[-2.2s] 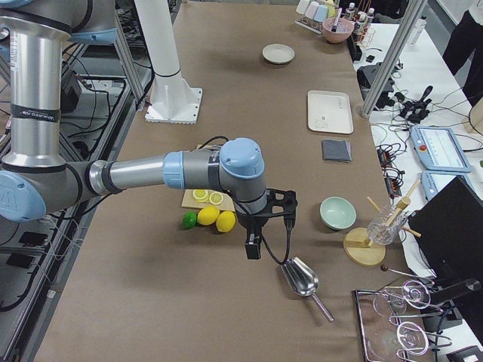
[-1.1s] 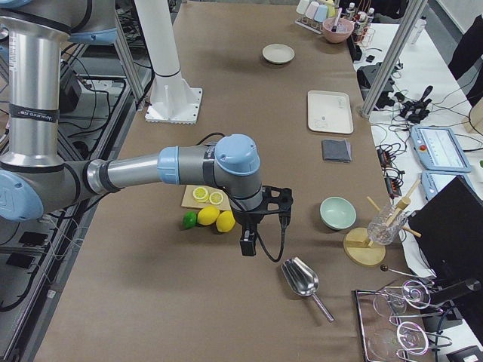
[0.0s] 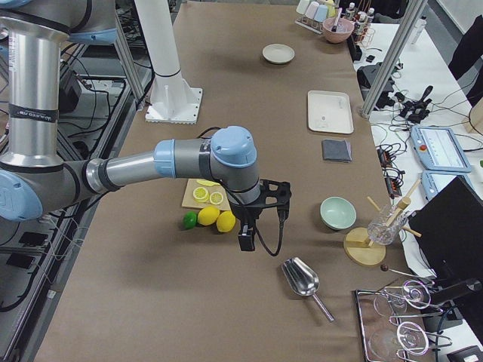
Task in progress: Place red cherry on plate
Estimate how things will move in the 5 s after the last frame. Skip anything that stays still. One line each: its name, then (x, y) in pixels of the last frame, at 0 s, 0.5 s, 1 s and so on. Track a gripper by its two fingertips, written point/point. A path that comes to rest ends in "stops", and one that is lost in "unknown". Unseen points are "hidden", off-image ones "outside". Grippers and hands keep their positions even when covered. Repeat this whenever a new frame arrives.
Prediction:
round cream plate: (278, 54) (278, 54) (278, 54) (278, 54) (278, 54) (278, 54) (278, 54) (278, 54) (278, 54) (277, 54) (285, 40)
robot's left gripper: outside outside outside outside (276, 17)/(276, 22) (279, 36)/(278, 41) (277, 42)/(276, 47) (276, 43)/(275, 47) (275, 47)/(275, 48) (275, 47)/(275, 48) (282, 33)/(282, 33)
robot's right gripper: (255, 219)/(252, 248) (257, 215)/(254, 243) (257, 212)/(255, 241) (257, 211)/(255, 239) (257, 211)/(255, 239) stops

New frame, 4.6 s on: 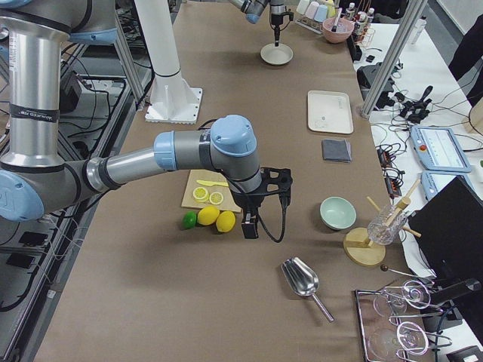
round cream plate: (276, 54) (287, 36) (287, 45) (285, 57) (278, 72) (261, 90) (253, 102) (255, 105) stops
robot's left gripper: (275, 47)/(275, 47) (284, 30)/(284, 30) (293, 22)/(293, 22) (291, 38)/(291, 38) (270, 68)/(270, 68) (252, 87)/(252, 88) (251, 93)/(251, 93) (253, 97)/(253, 97) (255, 94)/(256, 98) (269, 68)/(271, 73) (283, 32)/(282, 38)
robot's right gripper: (257, 208)/(255, 236) (257, 207)/(255, 235) (258, 204)/(256, 232) (258, 202)/(256, 230) stops

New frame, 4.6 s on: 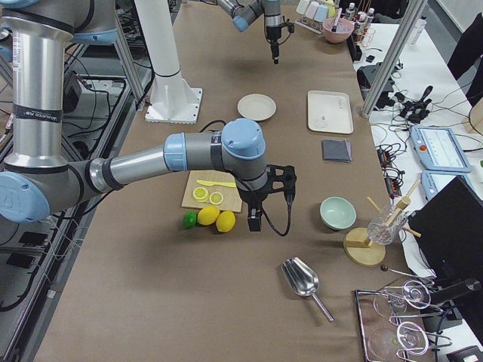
robot's left gripper: (272, 62)/(274, 66) (285, 25)/(283, 31) (278, 4)/(276, 10) outside/(268, 5) stops
robot's right gripper: (259, 200)/(258, 227) (258, 200)/(257, 228) (256, 204)/(254, 232) (252, 209)/(250, 237) (259, 191)/(258, 218) (265, 141)/(266, 164) (258, 128)/(258, 147) (245, 140)/(245, 156) (235, 148)/(235, 163) (232, 160)/(233, 175) (230, 156)/(230, 172)

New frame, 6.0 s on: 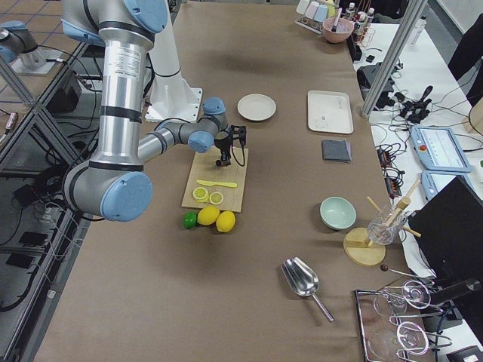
pair of dark red cherries: (223, 162) (231, 142) (239, 123) (248, 103) (249, 92) (248, 99) (249, 105) (249, 109) (250, 113) stops
robot's right gripper: (229, 158)/(229, 166) (230, 150)/(230, 154) (242, 132)/(242, 135) (253, 100)/(253, 103) (256, 85)/(256, 88) (254, 95)/(253, 98) (255, 100)/(254, 104) (262, 101)/(259, 112) (271, 123)/(271, 136) (264, 162)/(264, 179) (258, 198)/(257, 221)

